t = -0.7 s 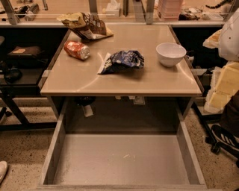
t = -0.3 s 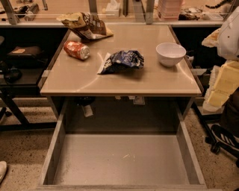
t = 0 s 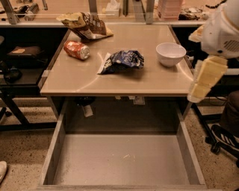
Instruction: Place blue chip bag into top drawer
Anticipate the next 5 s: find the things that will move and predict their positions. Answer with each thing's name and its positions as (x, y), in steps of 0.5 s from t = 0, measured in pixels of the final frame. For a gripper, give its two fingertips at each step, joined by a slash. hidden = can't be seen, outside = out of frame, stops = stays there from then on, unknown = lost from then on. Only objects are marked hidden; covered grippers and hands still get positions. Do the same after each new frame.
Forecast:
blue chip bag: (121, 62) (121, 62) (121, 62) (121, 62) (121, 62) (121, 62) (120, 62) (118, 62) (117, 62) (117, 61) (125, 67)
yellow two-finger gripper: (193, 100)/(189, 38) (172, 92)/(171, 35) (154, 86)/(155, 32) (137, 80)/(139, 30) (127, 77)/(129, 32) (122, 78)/(124, 37) (120, 75)/(121, 44) (118, 70)/(119, 51) (119, 66)/(119, 54) (119, 64)/(120, 55) (127, 71)/(127, 60)

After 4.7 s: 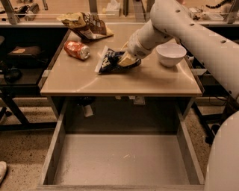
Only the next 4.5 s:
blue chip bag: (117, 61) (128, 70) (140, 79) (147, 90) (146, 105) (144, 123) (140, 147) (135, 150) (134, 151) (134, 151)
yellow two-finger gripper: (119, 64)/(120, 55) (131, 74)/(131, 63) (142, 83)/(142, 71) (150, 95)/(149, 81) (149, 109)/(148, 96) (147, 127)/(146, 114) (143, 151)/(143, 140) (138, 154)/(137, 143) (136, 156)/(136, 145) (136, 156)/(136, 144)

